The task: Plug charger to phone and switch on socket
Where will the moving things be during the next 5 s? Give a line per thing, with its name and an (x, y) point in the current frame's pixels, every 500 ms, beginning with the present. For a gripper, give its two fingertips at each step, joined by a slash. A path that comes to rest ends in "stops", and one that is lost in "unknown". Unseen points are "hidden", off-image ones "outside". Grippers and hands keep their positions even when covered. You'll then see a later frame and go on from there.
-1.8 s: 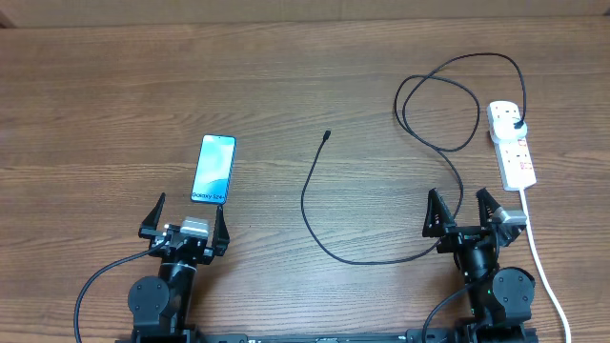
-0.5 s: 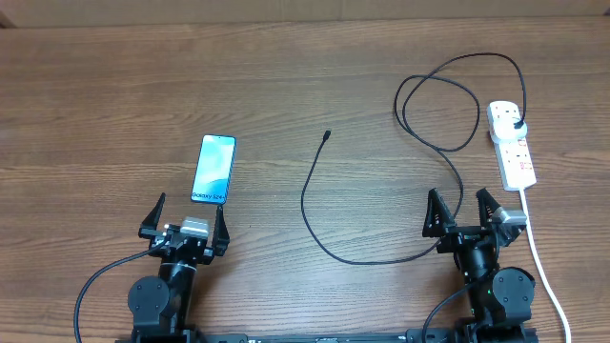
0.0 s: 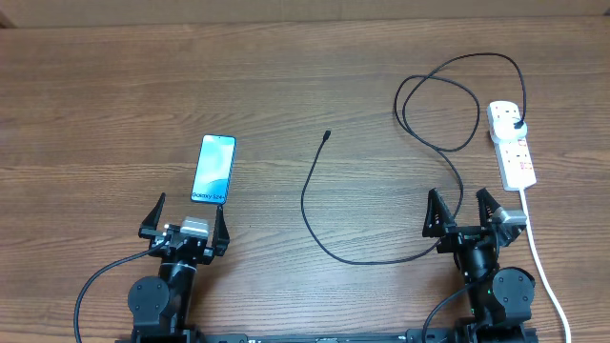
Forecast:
robot's left gripper: (166, 196)/(219, 205) (166, 196)/(219, 205) (166, 196)/(219, 205) (166, 196)/(218, 205) (173, 197)/(224, 204) (174, 189)/(224, 195) (171, 155)/(223, 160) (174, 139)/(224, 138) (178, 143)/(226, 140) (186, 166)/(231, 162) (192, 163)/(234, 163)

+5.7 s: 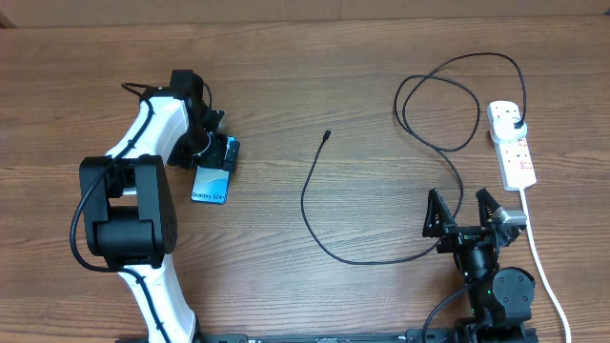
blue-screen Galaxy smartphone: (213, 169) (216, 170) (218, 172) (220, 173) (220, 172) (225, 180) stops
robot's left gripper: (194, 166)/(234, 169) (198, 167)/(237, 168) (202, 169)/(239, 171) (203, 169)/(240, 174) (206, 171)/(238, 172) (210, 183)/(242, 173) (207, 185)/(247, 171) (207, 185)/(244, 173) (211, 183)/(240, 173) (206, 183)/(245, 171) (210, 182)/(240, 172)

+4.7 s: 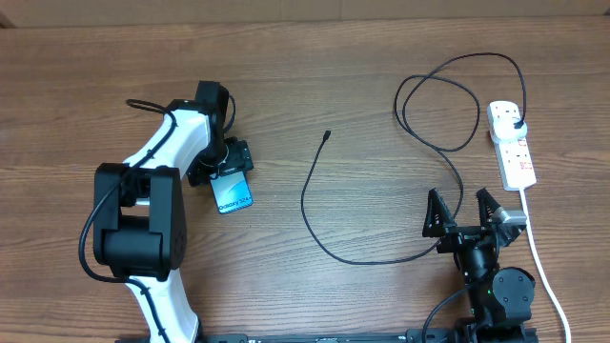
blue-screen Galaxy smartphone: (228, 179) (225, 180) (245, 171) (263, 163) (274, 159) (279, 155) (287, 148) (295, 141) (301, 136) stops
robot's left gripper: (208, 183)/(244, 172) (210, 182)/(240, 172) (220, 178)/(250, 167) (263, 163)/(286, 143) (268, 162)/(290, 140) (272, 164)/(292, 138) (285, 162)/(299, 130) (294, 156)/(303, 120) stops

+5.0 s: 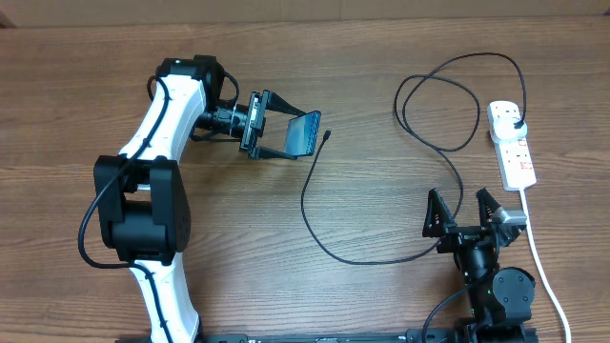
blue-screen Galaxy smartphone: (301, 134) (299, 139) (288, 149) (261, 168) (249, 174) (248, 164) (255, 157) (269, 156) (283, 155) (289, 155) (296, 155)
robot's left gripper: (297, 153)/(304, 117) (296, 154)/(304, 118) (284, 167)/(295, 134) (243, 184)/(259, 157) (230, 182)/(247, 157) (229, 176)/(248, 151) (227, 161)/(247, 135) (239, 162)/(257, 135) (267, 166)/(284, 138) (279, 167)/(295, 138) (285, 167)/(301, 138)
robot's right gripper: (433, 191)/(479, 190) (433, 191)/(479, 190) (433, 191)/(479, 190) (433, 191)/(479, 190) (434, 191)/(480, 190) (422, 192)/(463, 185) (381, 155)/(410, 147) (335, 150)/(348, 152) (309, 152)/(324, 163) (303, 156)/(311, 163) (304, 154)/(307, 157)

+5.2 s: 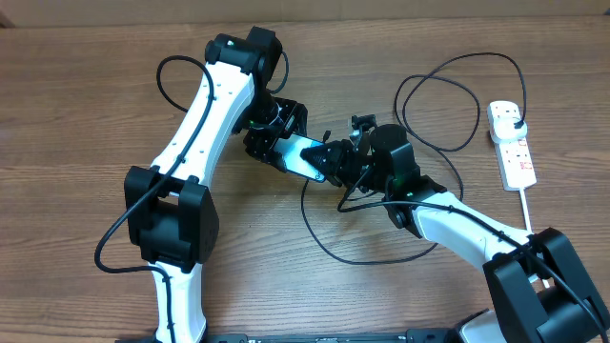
blue-screen Galaxy smartphone: (298, 155) (298, 153) (301, 154) (321, 145) (353, 115) (372, 80) (364, 77) (363, 77) (362, 76) (355, 82) (324, 107)
robot's left gripper: (285, 167)/(301, 138) (285, 168)/(303, 133) (280, 168)/(304, 129) (299, 139)/(334, 118) (332, 109)/(353, 95) (321, 78)/(335, 48) (340, 71)/(351, 42) (352, 68)/(360, 53) (355, 63)/(356, 61) (354, 62)/(355, 61) (319, 94)/(320, 94)
robot's right gripper: (304, 154)/(306, 157) (304, 151)/(305, 152) (306, 152)/(306, 152) (326, 151)/(326, 151) (375, 113)/(375, 113) (386, 82)/(386, 82) (373, 84)/(373, 84) (366, 86)/(366, 86) (365, 84)/(365, 84) (366, 80)/(361, 91) (375, 108)/(381, 146)

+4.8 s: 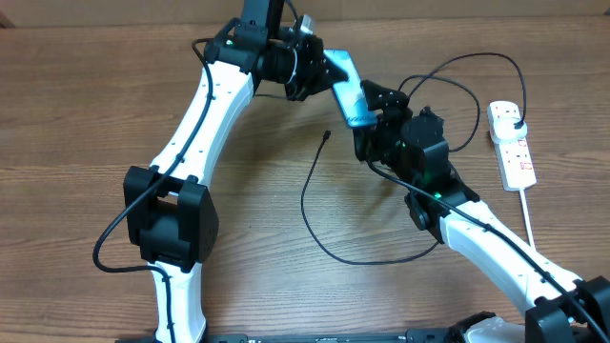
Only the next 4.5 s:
blue-screen Galaxy smartphone: (349, 89) (306, 122) (295, 131) (285, 118) (264, 98) (255, 94) stops
robot's left gripper: (343, 75)/(343, 75) (292, 112)/(292, 111) (298, 122)/(298, 122) (290, 107)/(290, 107) (261, 83)/(261, 82) (253, 79)/(253, 79) stops
robot's right gripper: (364, 87)/(357, 120) (372, 151)/(396, 182) (365, 201)/(390, 216) (364, 181)/(384, 192) (361, 148)/(377, 158) (333, 129)/(344, 137) (316, 141)/(325, 149) (316, 140)/(324, 147) (316, 137)/(323, 142) (319, 143)/(319, 143)

